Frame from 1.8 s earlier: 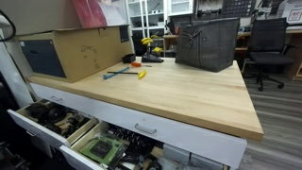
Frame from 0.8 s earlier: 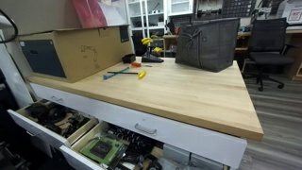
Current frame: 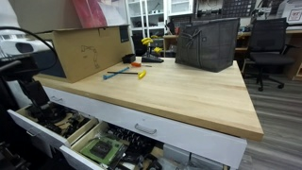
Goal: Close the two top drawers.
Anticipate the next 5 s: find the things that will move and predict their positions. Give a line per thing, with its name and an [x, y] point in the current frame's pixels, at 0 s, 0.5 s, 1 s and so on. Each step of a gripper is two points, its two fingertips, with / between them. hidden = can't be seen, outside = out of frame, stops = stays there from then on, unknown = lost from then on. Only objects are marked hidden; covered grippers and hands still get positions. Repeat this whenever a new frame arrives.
wide white drawer: [132, 158] [132, 158] [132, 158] [132, 158] [132, 158] [132, 158] [139, 157] [149, 154] [153, 152] [155, 151] [156, 150]
gripper: [50, 113]/[41, 107] [77, 128]/[67, 121] [95, 146]/[83, 138] [106, 161]/[96, 158] outside outside outside [121, 155]/[121, 155] [124, 139]/[124, 139] [98, 141]/[98, 141] [61, 145]/[60, 145]

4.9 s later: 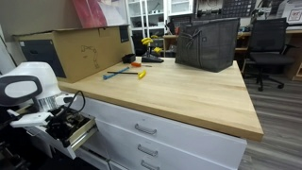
gripper: [70, 146]/[70, 146] [46, 131]/[46, 131] [27, 113]/[27, 113] [24, 87]/[24, 87] [11, 62]/[11, 62] [4, 42]/[3, 42] [1, 41]/outside [1, 41]/outside [1, 41]/outside [3, 46]/outside [27, 63]/[16, 63]

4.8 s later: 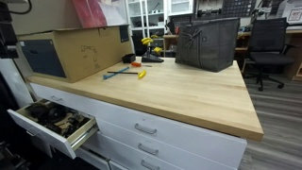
gripper: [15, 58]/[6, 58] [40, 71]/[31, 71] [53, 83]/[45, 82] [48, 90]/[39, 90] [39, 99]/[30, 99] [34, 107]/[26, 108] [28, 113]/[21, 114] [32, 110]/[25, 110] [35, 112]/[28, 109] [33, 117]/[27, 113] [28, 125]/[22, 122]

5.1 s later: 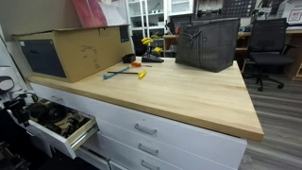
narrow white drawer: [54, 125] [54, 125] [54, 125] [55, 125] [58, 123] [65, 120] [66, 119] [67, 118] [67, 117] stops
gripper: [28, 126]/[22, 123] [26, 128]/[24, 127] [31, 129]/[31, 129] [34, 130]/[34, 130] [40, 127]/[40, 127] [54, 118]/[54, 117] [61, 111]/[61, 111] [52, 117]/[52, 117] [58, 116]/[58, 116] [72, 116]/[72, 116] [78, 115]/[77, 115]

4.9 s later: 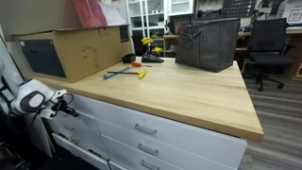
gripper: [77, 116]/[77, 116] [78, 115]/[78, 115] [73, 116]/[73, 116] [74, 114]/[74, 114] [79, 115]/[79, 115] [84, 110]/[84, 110] [89, 104]/[89, 104] [97, 105]/[96, 104] [98, 105]/[98, 105] [92, 115]/[92, 115] [70, 115]/[70, 115]

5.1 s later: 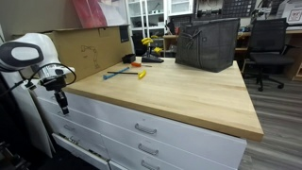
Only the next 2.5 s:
gripper: [68, 113]/[68, 113] [52, 96]/[52, 96] [26, 69]/[26, 69] [5, 54]/[5, 54] outside outside

